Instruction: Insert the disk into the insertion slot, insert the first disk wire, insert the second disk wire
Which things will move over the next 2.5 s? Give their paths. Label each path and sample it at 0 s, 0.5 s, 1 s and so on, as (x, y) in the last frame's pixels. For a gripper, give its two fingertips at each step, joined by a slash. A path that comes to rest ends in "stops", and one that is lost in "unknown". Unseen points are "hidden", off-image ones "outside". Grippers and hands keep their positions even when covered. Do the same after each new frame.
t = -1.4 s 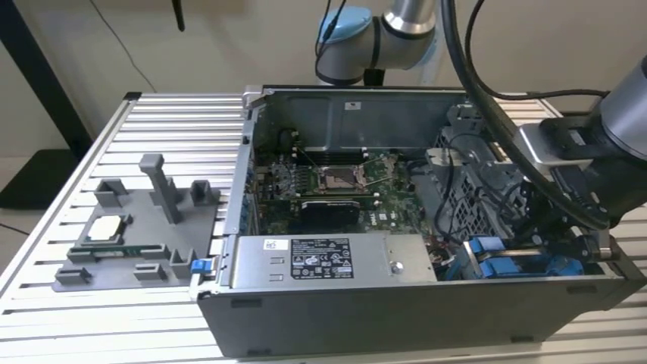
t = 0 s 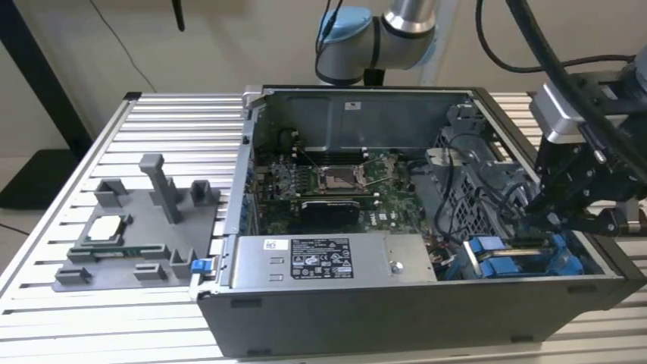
gripper: (530, 175)/(564, 243) (538, 162)/(574, 232) (545, 150)/(584, 220) stops

